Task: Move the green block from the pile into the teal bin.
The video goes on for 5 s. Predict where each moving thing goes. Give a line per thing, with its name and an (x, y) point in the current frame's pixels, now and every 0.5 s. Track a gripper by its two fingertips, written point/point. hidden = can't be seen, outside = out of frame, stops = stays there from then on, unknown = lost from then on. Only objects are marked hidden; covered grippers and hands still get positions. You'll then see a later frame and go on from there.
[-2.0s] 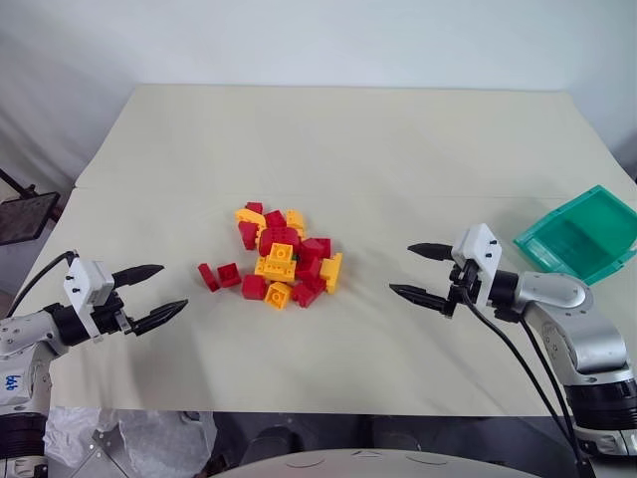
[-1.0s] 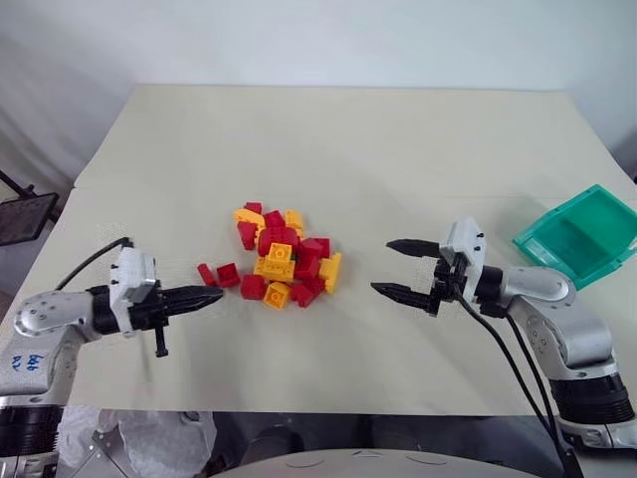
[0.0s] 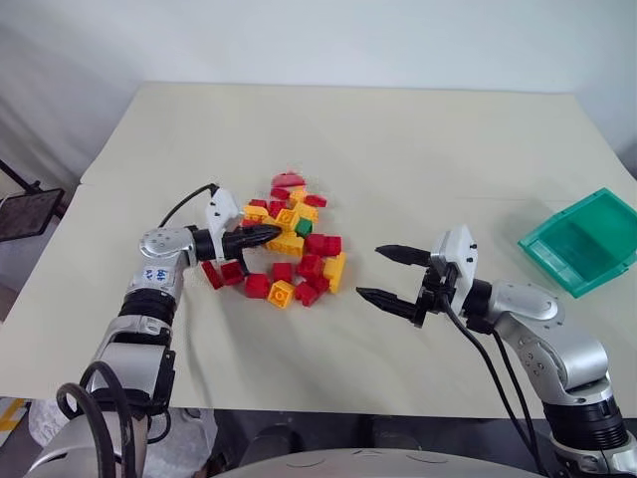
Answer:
red rounded block: (288, 180) (304, 157) (301, 157) (295, 157) (294, 157) (298, 157) (304, 156) (302, 157) (299, 158) stops
small red block: (316, 201) (350, 212) (348, 213) (343, 212) (343, 212) (345, 212) (351, 212) (349, 212) (346, 213) stops
square yellow block: (288, 219) (299, 216) (319, 217) (334, 223) (331, 223) (333, 224) (339, 224) (337, 224) (335, 224) stops
left gripper: (282, 229)/(281, 233) (285, 222)/(284, 226) (301, 223)/(300, 227) (271, 237)/(271, 242) (211, 235)/(220, 251) (188, 219)/(214, 256) (278, 202)/(307, 227) (295, 211)/(323, 226) (288, 214)/(315, 228) (290, 216)/(316, 230) (287, 217)/(312, 234)
right gripper: (375, 249)/(355, 289) (376, 240)/(356, 279) (377, 237)/(356, 275) (377, 236)/(358, 274) (377, 235)/(360, 273) (377, 231)/(360, 270) (382, 237)/(361, 274) stops

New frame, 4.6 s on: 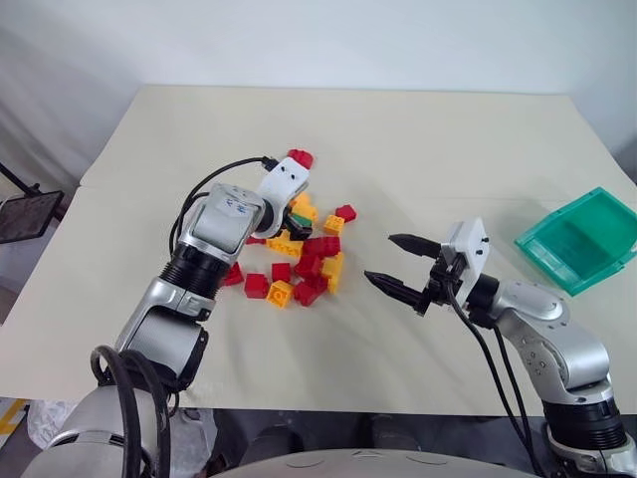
green block: (300, 224) (298, 224) (296, 224) (294, 225) (299, 224) (304, 218) (304, 209) (371, 213) (389, 284) (385, 288) (383, 287)
left gripper: (288, 216)/(312, 230) (286, 217)/(312, 235) (285, 218)/(313, 240) (284, 219)/(308, 240) (290, 217)/(312, 238) (296, 211)/(316, 230) (297, 203)/(313, 217) (364, 200)/(388, 224) (391, 259)/(400, 303) (336, 232)/(343, 276) (289, 235)/(293, 282)
right gripper: (388, 236)/(363, 272) (386, 236)/(362, 272) (383, 236)/(360, 272) (382, 236)/(360, 272) (379, 233)/(359, 269) (378, 233)/(358, 269) (378, 232)/(358, 269) (440, 232)/(416, 267) (478, 249)/(448, 285) (507, 262)/(478, 300) (456, 276)/(425, 311)

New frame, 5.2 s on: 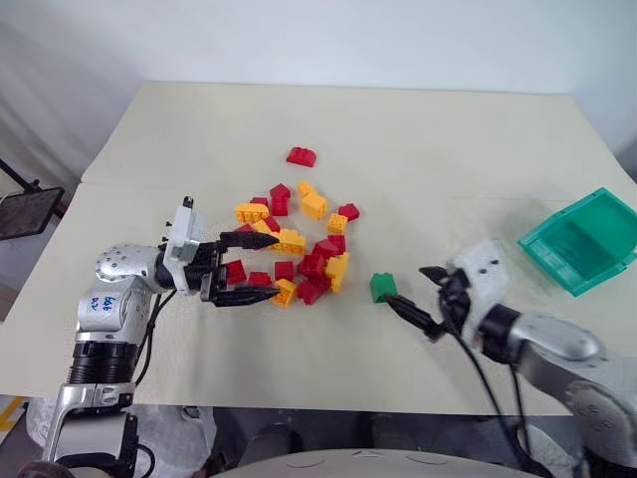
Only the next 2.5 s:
green block: (383, 287) (383, 285) (394, 275) (567, 226) hidden hidden
red rounded block: (301, 156) (298, 156) (298, 156) (299, 156) (293, 156) (288, 156)
left gripper: (280, 240)/(281, 291) (268, 240)/(268, 293) (276, 241)/(277, 294) (311, 220)/(314, 271) (293, 212)/(302, 258) (249, 213)/(264, 254)
right gripper: (418, 269)/(383, 296) (397, 281)/(373, 295) (406, 272)/(384, 282) (579, 223)/(555, 235) (566, 195)/(526, 213) (481, 202)/(447, 239)

